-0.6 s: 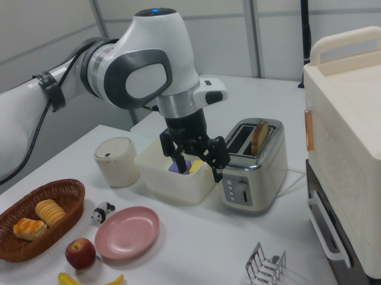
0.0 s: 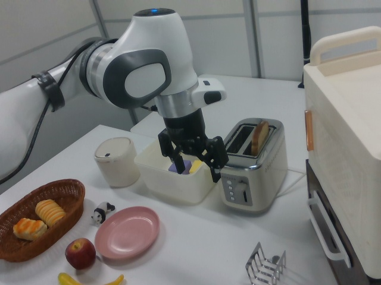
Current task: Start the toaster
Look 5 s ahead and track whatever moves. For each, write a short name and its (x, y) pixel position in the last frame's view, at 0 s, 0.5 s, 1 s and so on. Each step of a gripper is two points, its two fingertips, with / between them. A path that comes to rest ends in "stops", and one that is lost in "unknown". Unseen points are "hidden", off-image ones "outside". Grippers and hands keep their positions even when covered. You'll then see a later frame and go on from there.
toaster lever: (240, 187) (240, 187) (240, 187) (240, 187) (240, 187) (240, 187) (240, 189) (240, 195) (240, 201) (241, 197) (241, 190)
slice of bread: (260, 142) (260, 142) (260, 142) (260, 142) (260, 142) (260, 142) (259, 143) (259, 147) (258, 153) (259, 150) (259, 145)
gripper: (217, 179)/(184, 172) (215, 181)/(187, 174) (202, 181)/(201, 181) (201, 180)/(201, 180) (216, 171)/(216, 171) (234, 175)/(233, 175) (239, 186)/(239, 185) (240, 195)/(240, 195) (240, 199)/(240, 199) (242, 200)/(242, 200) (240, 186)/(240, 186)

